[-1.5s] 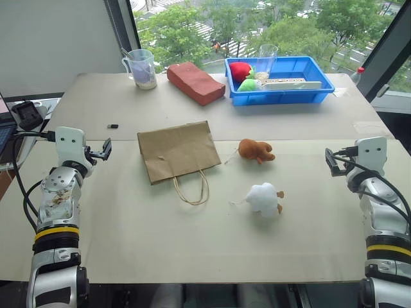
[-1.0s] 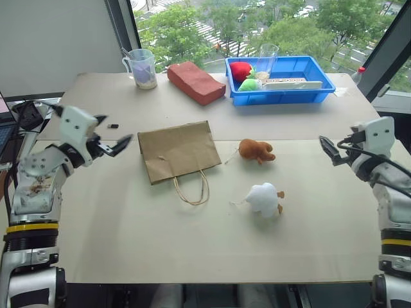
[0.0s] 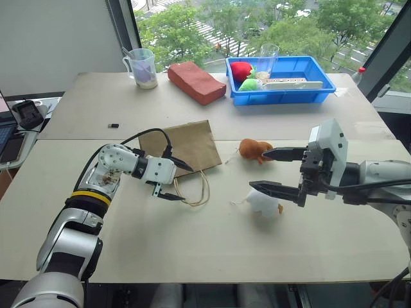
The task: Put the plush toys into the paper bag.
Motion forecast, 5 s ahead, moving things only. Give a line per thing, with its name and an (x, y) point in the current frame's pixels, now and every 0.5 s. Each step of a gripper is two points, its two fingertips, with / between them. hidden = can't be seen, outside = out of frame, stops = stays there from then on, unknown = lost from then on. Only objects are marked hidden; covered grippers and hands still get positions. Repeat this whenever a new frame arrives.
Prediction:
brown paper bag: (179, 153) (180, 152) (182, 152) (182, 152) (182, 152) (182, 152) (176, 153) (175, 132) (179, 145) (184, 141) (186, 144)
left gripper: (186, 199)/(194, 171) (193, 198)/(199, 180) (200, 198)/(203, 189) (205, 191)/(206, 188) (205, 167)/(205, 163) (206, 146)/(205, 142) (198, 114)/(196, 111) (178, 40)/(175, 36) (202, 108)/(200, 105) (203, 122)/(202, 118) (202, 129)/(200, 126)
right gripper: (249, 184)/(261, 154) (251, 182)/(264, 153) (253, 181)/(267, 152) (249, 178)/(262, 152) (223, 172)/(228, 158) (197, 166)/(196, 163) (185, 175)/(187, 171) (188, 171)/(190, 166) (186, 164)/(188, 160) (215, 154)/(233, 134) (259, 204)/(274, 186)

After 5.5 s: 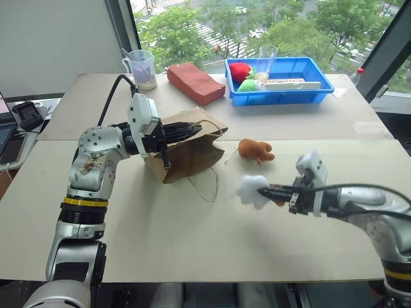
brown paper bag: (185, 145) (183, 147) (180, 148) (182, 143) (179, 145) stops
white plush toy: (258, 192) (223, 167) (191, 160) (184, 155) stops
brown plush toy: (256, 151) (256, 151) (256, 151) (256, 151) (252, 150) (248, 146) (224, 145) (197, 148) (197, 147) (200, 146) (200, 145)
left gripper: (202, 128)/(201, 125) (206, 123)/(205, 120) (210, 116)/(208, 113) (205, 116)/(204, 112) (205, 117)/(204, 115) (203, 119)/(202, 116) (204, 120)/(203, 117) (211, 125)/(210, 121) stops
right gripper: (258, 191)/(263, 187) (220, 167)/(230, 157) (185, 160)/(202, 143) (223, 156)/(245, 142) (247, 163)/(265, 148) (253, 159)/(256, 155) (231, 158)/(235, 154) (202, 159)/(205, 154) (197, 157)/(203, 149) (208, 165)/(225, 147) (212, 182)/(221, 171)

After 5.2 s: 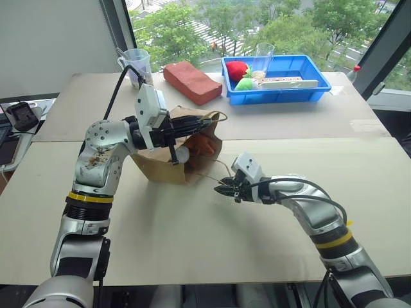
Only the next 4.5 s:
brown paper bag: (178, 146) (198, 149) (207, 152) (202, 149) (203, 150) (205, 152) (208, 153) (210, 154) (227, 167) (237, 178)
brown plush toy: (200, 145) (216, 137) hidden hidden (213, 145) (215, 145) (218, 146) (220, 146) hidden (246, 178)
left gripper: (213, 123)/(211, 118) (221, 92)/(219, 89) (236, 84)/(235, 80) (213, 112)/(212, 108) (179, 134)/(167, 111) (183, 147)/(167, 123) (197, 159)/(180, 139) (203, 161)/(192, 152) (207, 165)/(204, 163) (207, 184)/(205, 164)
right gripper: (214, 189)/(219, 181) (240, 136)/(242, 133) (228, 134)/(229, 130) (215, 134)/(217, 131) (213, 138)/(221, 112) (217, 144)/(223, 110) (222, 152)/(225, 113) (224, 156)/(225, 115) (249, 136)/(251, 93) (271, 136)/(274, 97)

